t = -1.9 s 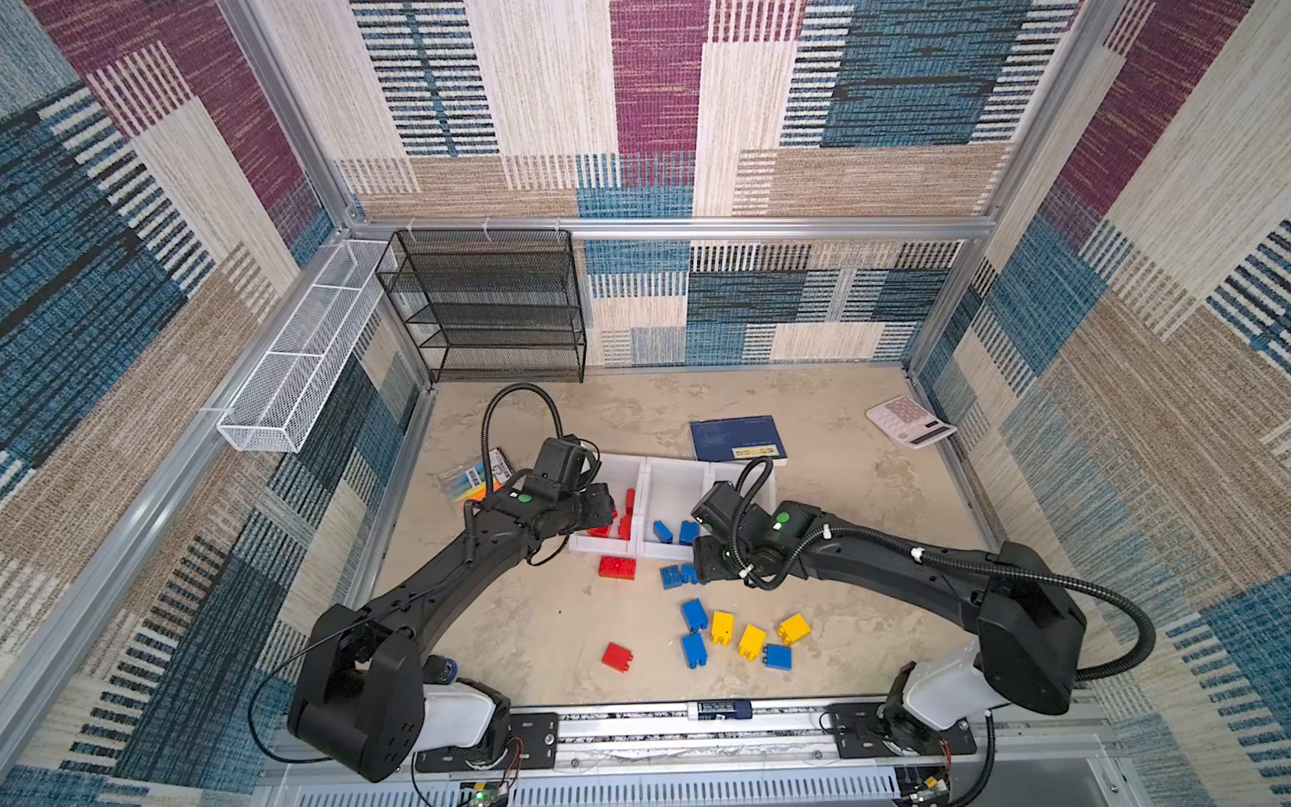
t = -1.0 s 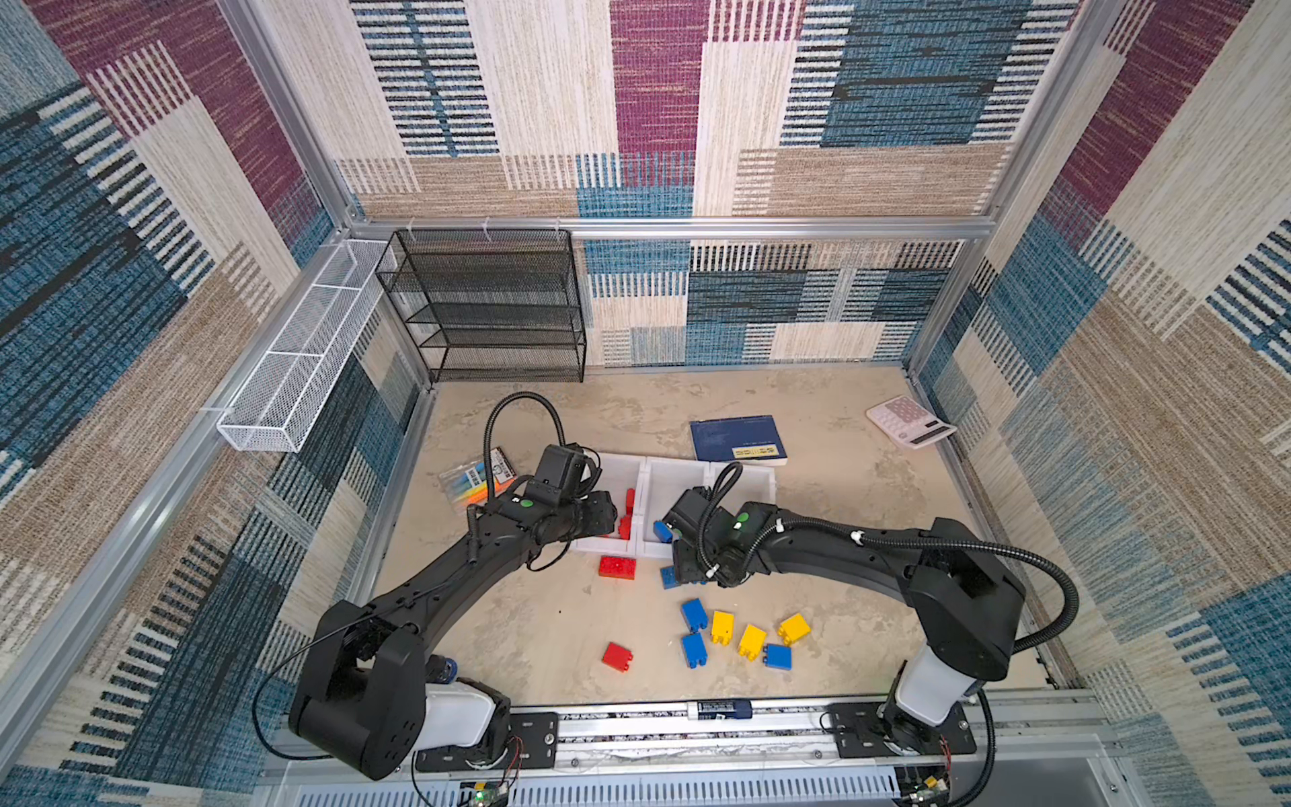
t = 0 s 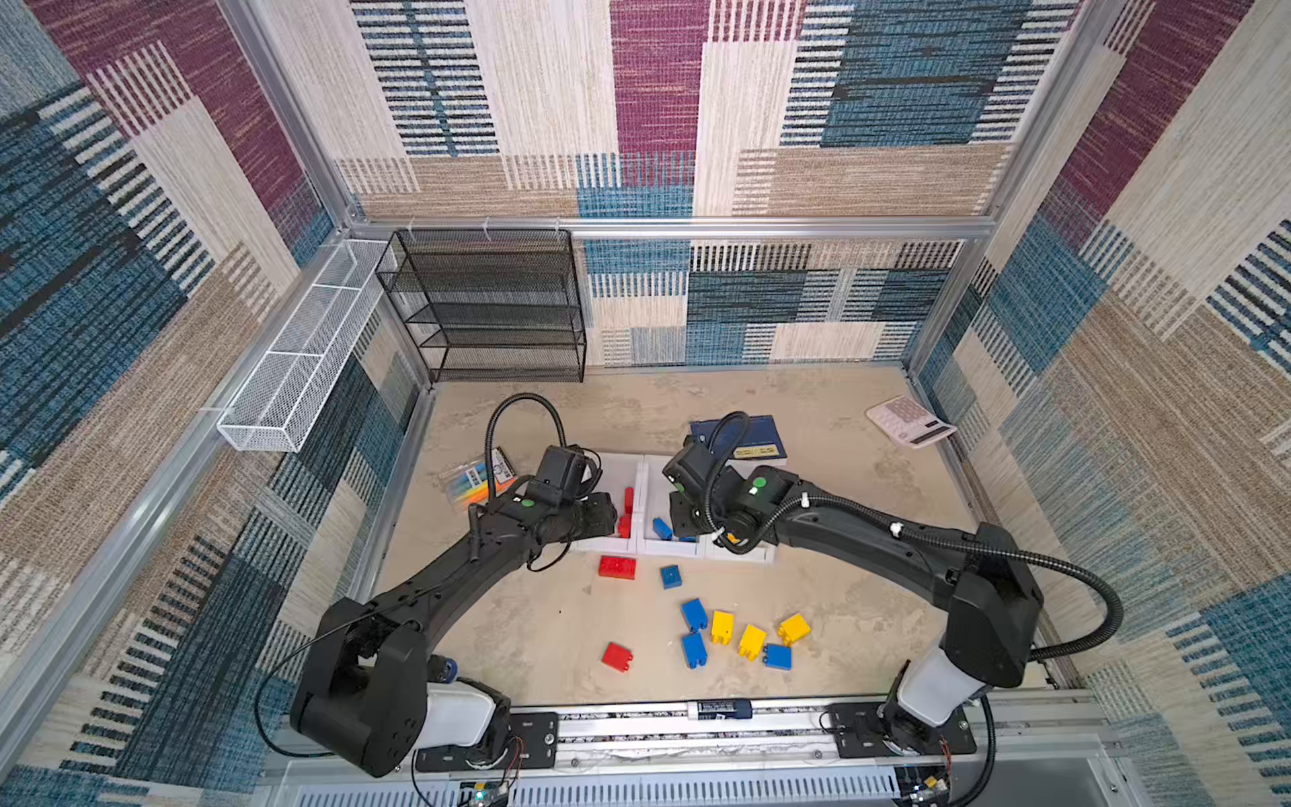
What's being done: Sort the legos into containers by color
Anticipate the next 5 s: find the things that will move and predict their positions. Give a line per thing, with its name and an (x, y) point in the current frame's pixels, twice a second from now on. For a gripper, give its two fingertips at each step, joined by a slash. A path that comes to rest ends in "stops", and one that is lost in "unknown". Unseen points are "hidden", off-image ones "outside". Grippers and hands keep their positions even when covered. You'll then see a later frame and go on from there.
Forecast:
robot's left gripper: (590, 520)/(616, 516) (592, 523)/(618, 518) (592, 526)/(618, 521) (598, 558)/(637, 560) (595, 569)/(636, 575) (604, 566)/(637, 572) (611, 561)/(643, 566) (602, 485)/(633, 485) (595, 487)/(631, 486) stops
robot's right gripper: (674, 514)/(699, 511) (662, 495)/(700, 488) (668, 502)/(706, 495) (679, 517)/(718, 512) (681, 519)/(720, 516) (682, 521)/(721, 518) (686, 524)/(724, 522) (687, 521)/(726, 521) (690, 523)/(728, 523) (691, 525)/(730, 525) (690, 556)/(727, 553)

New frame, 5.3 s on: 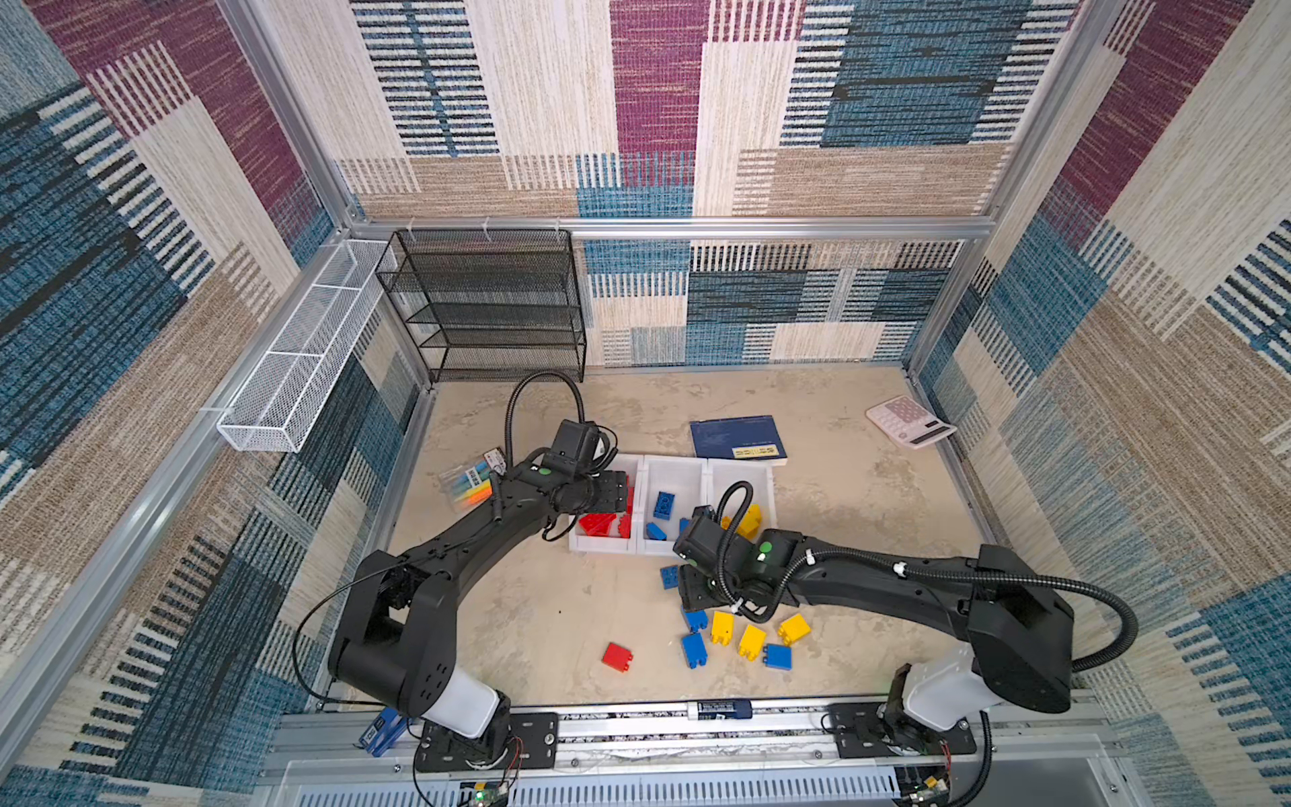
blue lego brick: (694, 613) hidden hidden hidden hidden hidden hidden hidden (680, 494) stops
robot's left gripper: (589, 495)/(626, 493) (588, 498)/(625, 496) (587, 498)/(624, 496) (585, 505)/(622, 502) (585, 506)/(622, 503) (583, 507)/(620, 505) (601, 581)/(640, 588) (597, 641)/(635, 653) (595, 653)/(631, 668) (601, 652)/(624, 664) (612, 544)/(636, 549)
robot's right gripper: (681, 590)/(717, 584) (680, 610)/(701, 605) (673, 587)/(690, 583) (668, 485)/(684, 482) (662, 486)/(695, 480) (666, 490)/(699, 483) (669, 496)/(702, 490) (674, 494)/(707, 490) (678, 494)/(711, 490) (680, 494)/(713, 490) (690, 490)/(722, 488)

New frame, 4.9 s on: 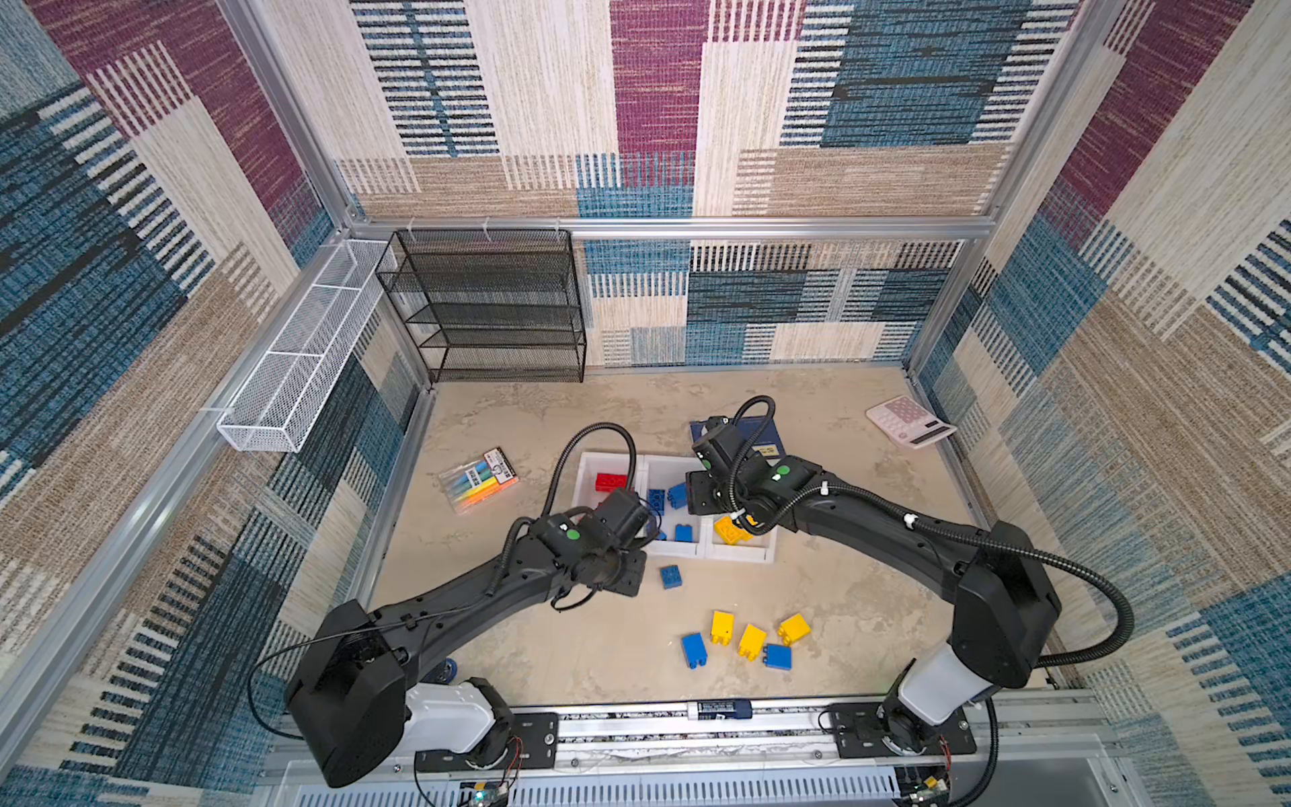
robot's left gripper: (615, 570)/(639, 576) (601, 493)/(624, 494) (595, 484)/(627, 485) (589, 486)/(623, 487) (582, 499)/(617, 499) (578, 508)/(613, 508) (577, 510)/(613, 510) (576, 514)/(611, 514) (576, 524)/(612, 523) (578, 528)/(614, 527) (607, 550)/(643, 556)
robot's right gripper: (687, 490)/(720, 488) (692, 493)/(725, 491) (694, 495)/(727, 493) (705, 520)/(740, 518) (714, 596)/(750, 594) (704, 615)/(735, 615) (707, 618)/(725, 618) (725, 493)/(743, 494) (708, 483)/(745, 483) (712, 484)/(750, 485) (718, 493)/(757, 494)

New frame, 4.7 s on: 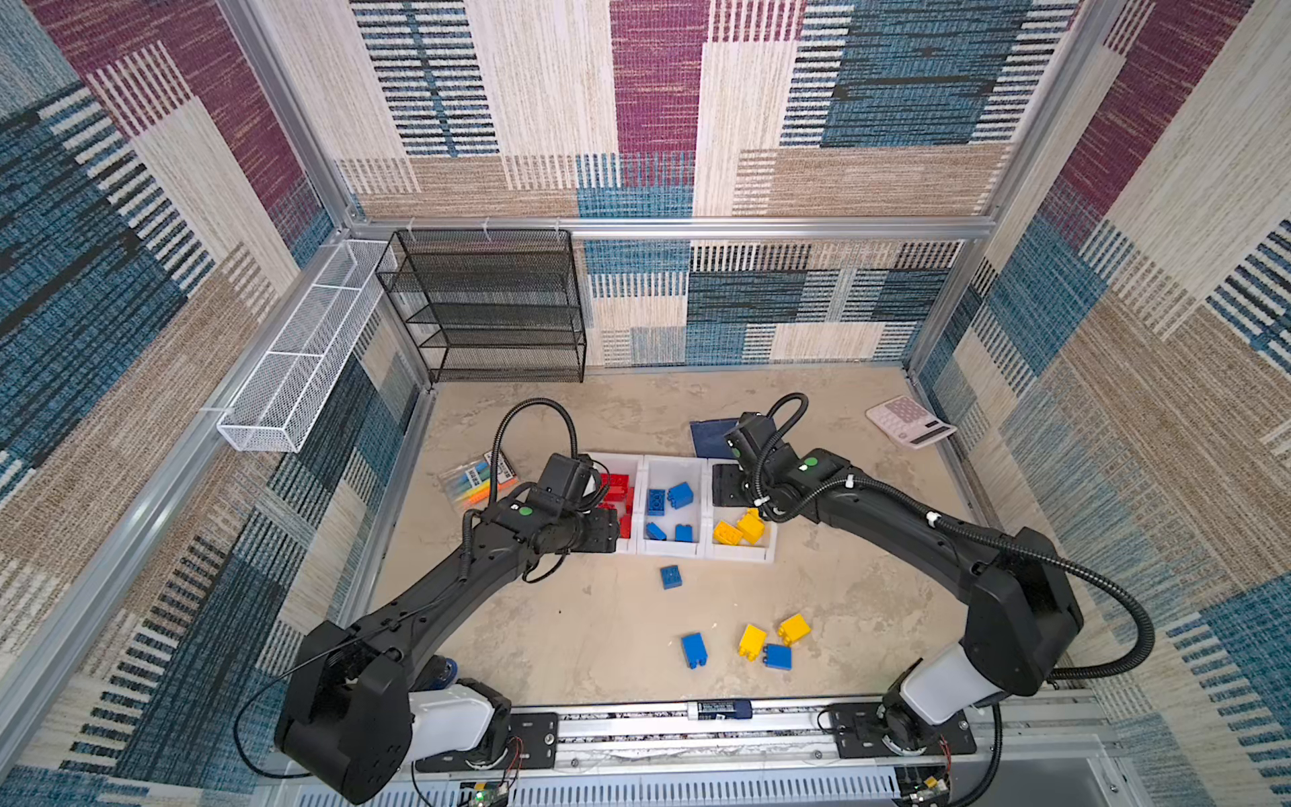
blue lego brick: (694, 650) (694, 650) (694, 650) hidden hidden hidden hidden hidden (680, 512) stops
robot's left gripper: (583, 531)/(618, 531) (627, 567)/(661, 581) (673, 610)/(695, 644) (693, 632)/(705, 670) (694, 637)/(702, 663) (696, 550)/(709, 571) (672, 501)/(694, 524) (663, 497)/(691, 517) (643, 505)/(674, 519) (636, 516)/(667, 528) (639, 516)/(670, 528)
robot's right gripper: (713, 486)/(752, 486) (723, 496)/(763, 498) (750, 496)/(791, 503) (770, 495)/(810, 506) (774, 495)/(814, 508) (776, 494)/(816, 506) (776, 493)/(816, 505) (773, 519)/(810, 531) (758, 569)/(796, 582) (777, 599)/(812, 619) (779, 620)/(811, 639)

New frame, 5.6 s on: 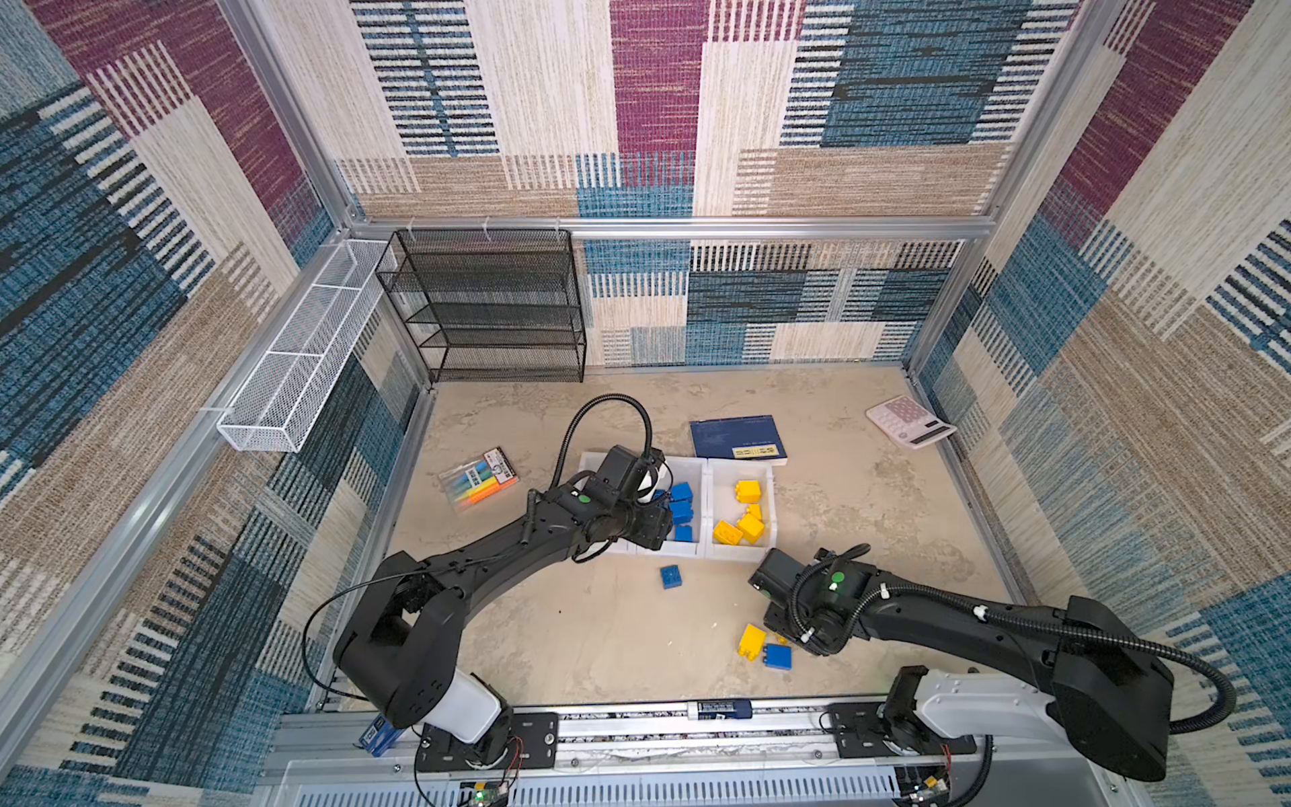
robot's left gripper: (639, 515)/(670, 527) (637, 517)/(668, 530) (630, 522)/(662, 535) (626, 529)/(658, 541) (625, 540)/(657, 551) (639, 571)/(673, 583) (654, 575)/(688, 587) (659, 573)/(685, 583) (667, 581)/(687, 590) (677, 526)/(697, 534) (664, 496)/(691, 505)
robot's right gripper: (775, 620)/(799, 634) (767, 594)/(790, 607) (739, 506)/(761, 513) (727, 493)/(758, 501) (729, 494)/(760, 502) (737, 502)/(769, 510) (746, 509)/(779, 519) stops

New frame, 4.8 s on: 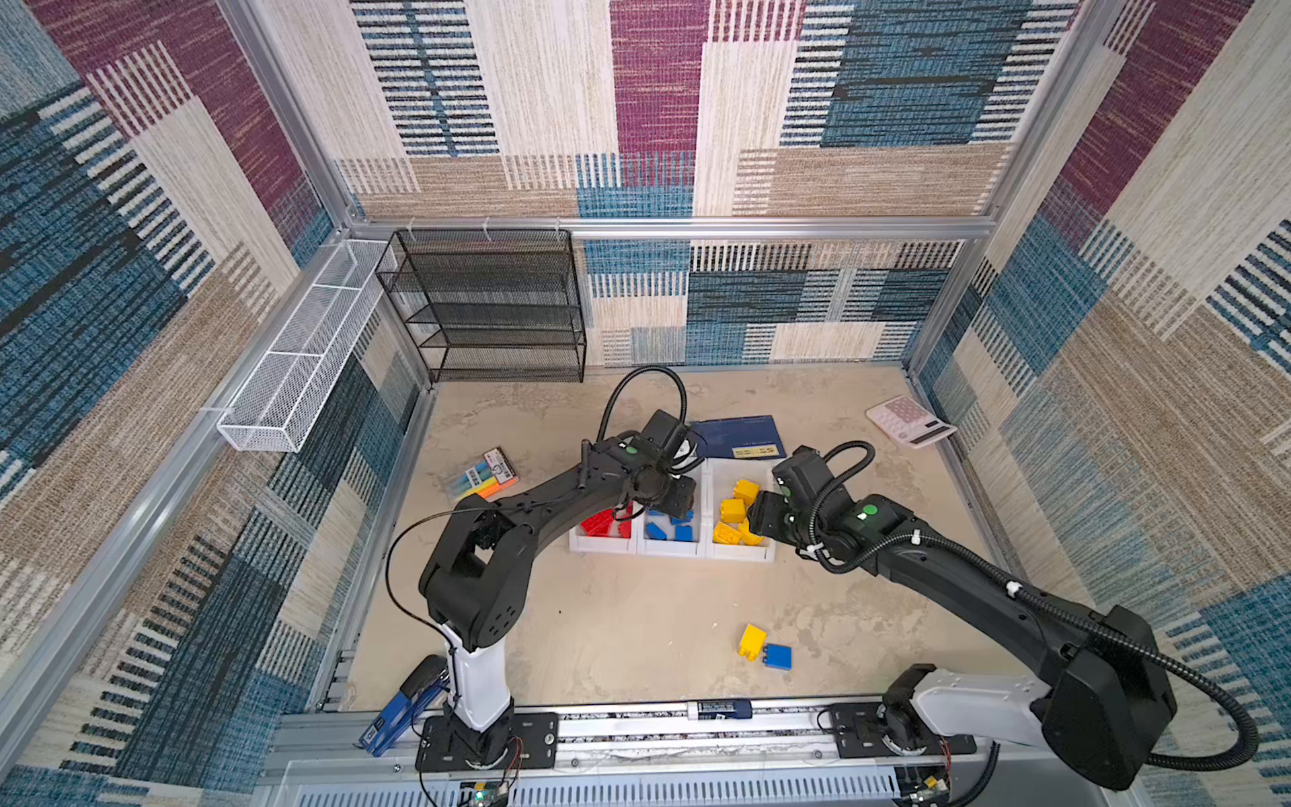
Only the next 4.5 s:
yellow lego brick: (752, 642) (752, 642) (752, 642) (752, 642) (752, 642) (737, 625) (726, 558) (734, 504) stops
robot's left gripper: (670, 497)/(691, 505) (660, 496)/(688, 506) (648, 503)/(677, 513) (633, 511)/(662, 518) (629, 518)/(658, 525) (624, 521)/(654, 528) stops
robot's right gripper: (749, 513)/(781, 523) (752, 520)/(785, 530) (760, 546)/(792, 556) (741, 609)/(775, 618) (734, 629)/(764, 637) (733, 631)/(751, 635) (720, 529)/(737, 533) (713, 485)/(753, 491) (714, 484)/(755, 490) (730, 514)/(770, 520)

